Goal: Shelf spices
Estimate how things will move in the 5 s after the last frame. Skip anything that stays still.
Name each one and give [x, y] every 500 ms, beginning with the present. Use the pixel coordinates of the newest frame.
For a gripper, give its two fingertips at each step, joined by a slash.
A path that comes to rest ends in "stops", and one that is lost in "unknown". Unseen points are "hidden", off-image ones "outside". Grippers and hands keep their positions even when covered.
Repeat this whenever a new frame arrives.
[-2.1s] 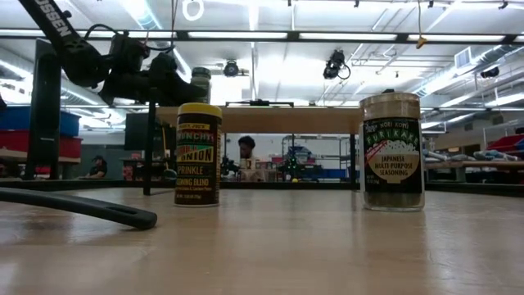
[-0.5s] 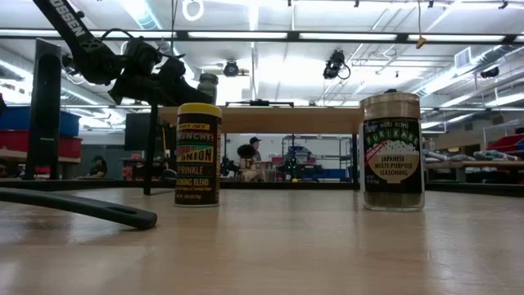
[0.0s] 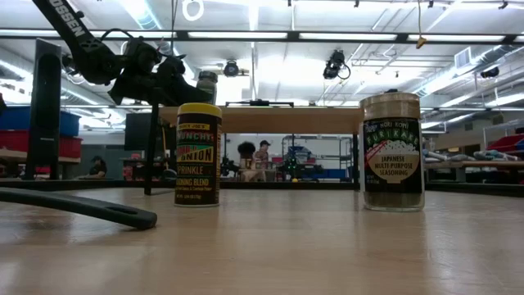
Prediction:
robot's left gripper: [215, 106]/[213, 100] [215, 106]/[212, 98] [216, 103]/[214, 95] [218, 101]/[215, 92] [220, 101]/[217, 90] [221, 98]/[218, 87] [222, 85]/[219, 73] [221, 68]/[218, 55] [212, 6]/outside [219, 35]/[211, 20] [211, 44]/[200, 27]

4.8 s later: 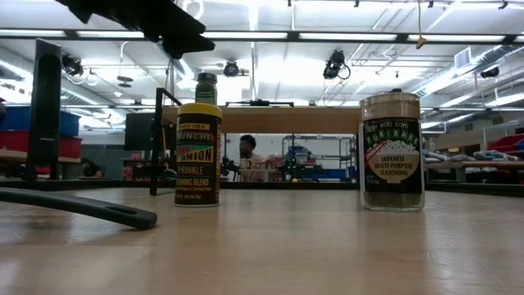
yellow-lidded onion seasoning shaker: [198, 155] [198, 155] [198, 155] [197, 154] [204, 142] [234, 80] [247, 44] [251, 70] [260, 86] [266, 85] [279, 84]
robot's left gripper: [215, 46]/[205, 31] [206, 74]/[192, 58] [213, 110]/[199, 97] [212, 132]/[197, 123] [214, 137]/[204, 131] [244, 68]/[236, 57] [255, 23]/[257, 17] [249, 58]/[254, 52] [259, 84]/[265, 80] [259, 85]/[264, 80] [273, 78]/[279, 71]

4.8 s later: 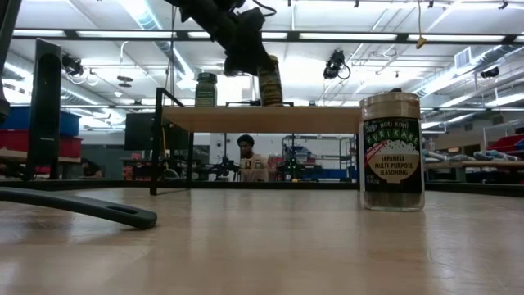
yellow-lidded onion seasoning shaker: [270, 84] [291, 84] [307, 85] [312, 91] [313, 94] [316, 93] stops
robot's left gripper: [268, 76]/[273, 70] [291, 72]/[297, 65] [308, 81]/[314, 74] [311, 80]/[318, 73] [310, 89]/[317, 83] [316, 85]/[325, 76] [317, 55]/[326, 45] outside outside outside outside
robot's right gripper: outside outside outside outside outside outside outside outside outside [310, 12]/[310, 23] [309, 49]/[309, 57]

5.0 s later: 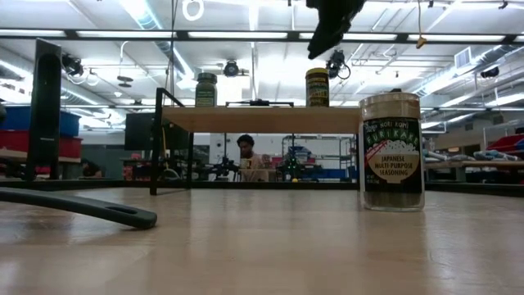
robot's left gripper: outside outside outside outside outside outside outside outside outside [219, 22]/[223, 8] [237, 17]/outside
robot's right gripper: [309, 49]/[309, 57] [312, 66]/[311, 76] [308, 63]/[307, 73] [284, 37]/[281, 45] [301, 78]/[301, 78] [315, 103]/[315, 103] [322, 110]/[322, 110] [324, 110]/[324, 110] [322, 87]/[322, 87] [340, 19]/[339, 20] [399, 35]/[366, 60]

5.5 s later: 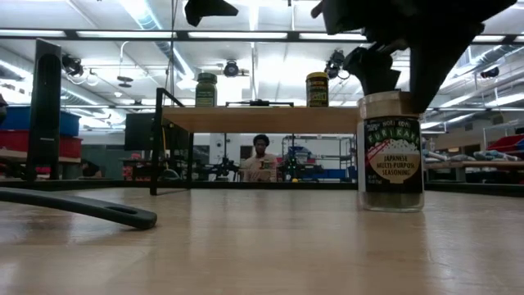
glass furikake seasoning jar: [391, 152] [389, 151] [334, 42] [295, 39] [282, 61] [275, 83] [269, 83] [265, 83] [262, 80] [259, 84] [259, 84]
robot's right gripper: [416, 113]/[376, 123] [399, 122]/[370, 131] [361, 23]/[335, 45] [302, 17]/[292, 25] [287, 54]/[278, 58] [283, 70]/[274, 73] [271, 65]/[263, 65] [270, 65]/[262, 62] [267, 57]/[259, 54] [266, 55]/[259, 51] [262, 29]/[253, 28]

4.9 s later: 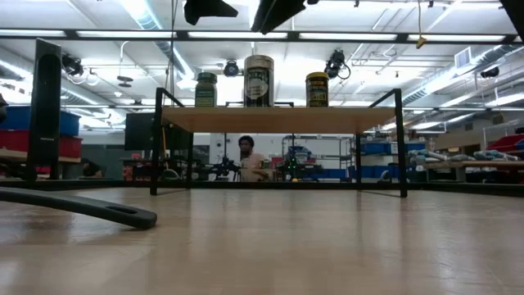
glass furikake seasoning jar: [259, 84] [259, 84] [259, 84] [256, 88] [254, 92] [254, 93] [255, 93] [257, 94] stops
robot's left gripper: [237, 14]/outside [238, 13]/outside [235, 10]/outside [235, 10]/outside [234, 11]/outside [235, 10]/outside [234, 11]/outside [234, 11]/outside [234, 11]/outside [231, 17]/[239, 7] [244, 61]/[253, 56]
robot's right gripper: [263, 33]/[254, 31] [259, 32]/[259, 32] [259, 71]/[259, 71] [261, 89]/[261, 89] [264, 94]/[264, 94] [249, 83]/[249, 83] [237, 71]/[237, 71] [243, 75]/[243, 75] [246, 76]/[246, 76] [250, 33]/[250, 33] [268, 52]/[268, 52]

